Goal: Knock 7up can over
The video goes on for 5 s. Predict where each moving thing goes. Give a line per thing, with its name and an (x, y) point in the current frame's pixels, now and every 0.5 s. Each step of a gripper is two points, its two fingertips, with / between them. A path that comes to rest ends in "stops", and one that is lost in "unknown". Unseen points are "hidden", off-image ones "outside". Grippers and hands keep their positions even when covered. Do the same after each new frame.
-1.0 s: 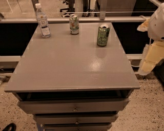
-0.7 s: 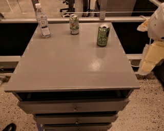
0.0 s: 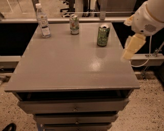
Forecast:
robot gripper with yellow fingers: (124, 60)/(125, 24) (104, 53)/(109, 21) (95, 49)/(100, 19) (90, 47)/(97, 18) (83, 43)/(92, 16) (76, 37)/(86, 16) (71, 33)/(80, 18) (70, 31)/(77, 18) (69, 29)/(73, 20) (70, 27)/(72, 22) (73, 27)/(74, 22)

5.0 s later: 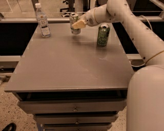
white and green 7up can: (75, 24) (78, 25) (76, 28) (75, 46) (75, 50) (74, 52) stops
robot gripper with yellow fingers: (73, 27)/(74, 22) (76, 29)/(76, 24) (76, 33)/(75, 27) (77, 50)/(75, 42) (77, 54)/(73, 46) (77, 56)/(72, 46) (79, 57)/(69, 42) (80, 59)/(68, 39) (81, 59)/(68, 40) (83, 59)/(72, 39) (87, 59)/(80, 35)

